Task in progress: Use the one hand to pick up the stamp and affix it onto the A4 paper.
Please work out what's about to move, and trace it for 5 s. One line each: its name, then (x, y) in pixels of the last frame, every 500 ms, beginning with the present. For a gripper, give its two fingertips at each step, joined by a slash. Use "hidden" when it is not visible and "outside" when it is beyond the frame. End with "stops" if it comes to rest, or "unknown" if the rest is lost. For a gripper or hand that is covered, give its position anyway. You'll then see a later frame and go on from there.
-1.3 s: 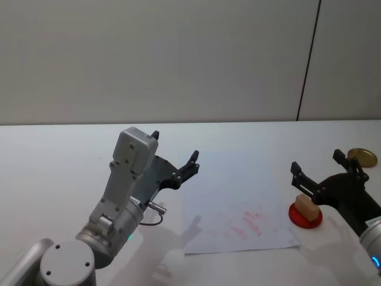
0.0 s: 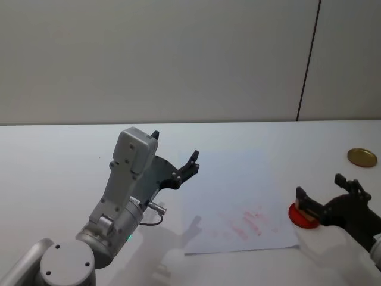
wooden block stamp: (307, 207) (307, 207) (307, 207) (305, 204) (304, 200) (302, 197) (286, 198) (270, 200) (265, 202) (261, 204) (270, 189)
robot's right gripper: (297, 192)/(333, 179) (298, 208)/(331, 193) (293, 215)/(324, 199) (296, 215)/(316, 203) (306, 210)/(313, 206) (302, 202)/(309, 198) (280, 196)/(287, 191) (269, 204)/(275, 199) (263, 210)/(269, 206) (261, 211)/(267, 206) (266, 194)/(273, 190)

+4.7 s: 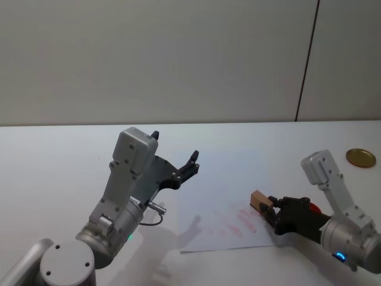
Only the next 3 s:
wooden block stamp: (261, 203) (276, 179) (295, 181) (302, 199) (308, 206) stops
robot's right gripper: (261, 209)/(267, 204) (276, 185)/(282, 180) (296, 186)/(302, 181) (303, 203)/(310, 199) (307, 213)/(314, 209) (298, 217)/(318, 206) (291, 201)/(321, 184)

